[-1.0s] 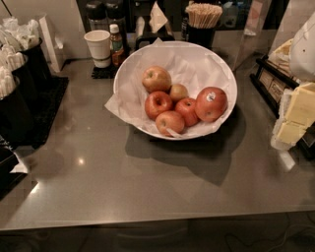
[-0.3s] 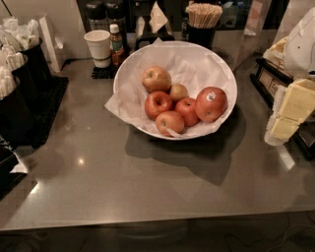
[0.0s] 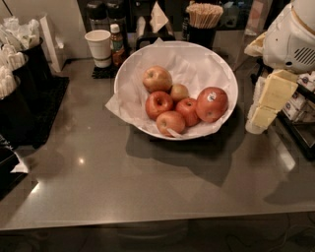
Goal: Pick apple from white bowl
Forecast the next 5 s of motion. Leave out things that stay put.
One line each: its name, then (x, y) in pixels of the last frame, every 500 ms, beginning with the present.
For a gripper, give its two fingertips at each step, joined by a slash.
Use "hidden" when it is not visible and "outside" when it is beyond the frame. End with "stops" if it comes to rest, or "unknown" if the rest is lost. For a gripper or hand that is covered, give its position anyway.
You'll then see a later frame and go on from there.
robot gripper: (253, 130)/(246, 51) (227, 122)/(220, 52) (222, 122)/(217, 55) (207, 124)/(200, 66) (198, 121)/(192, 78) (196, 120)/(192, 83) (202, 125)/(195, 73) (201, 123)/(196, 80) (200, 123)/(196, 84) (203, 123)/(200, 86) (204, 123)/(202, 89)

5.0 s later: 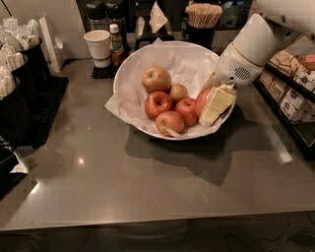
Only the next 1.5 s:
large red apple with sticker: (211, 103) (212, 102) (214, 97) (209, 91)
robot gripper: (204, 123)/(202, 89) (204, 120)/(204, 90) (204, 115)/(203, 85) (201, 111)/(196, 77)

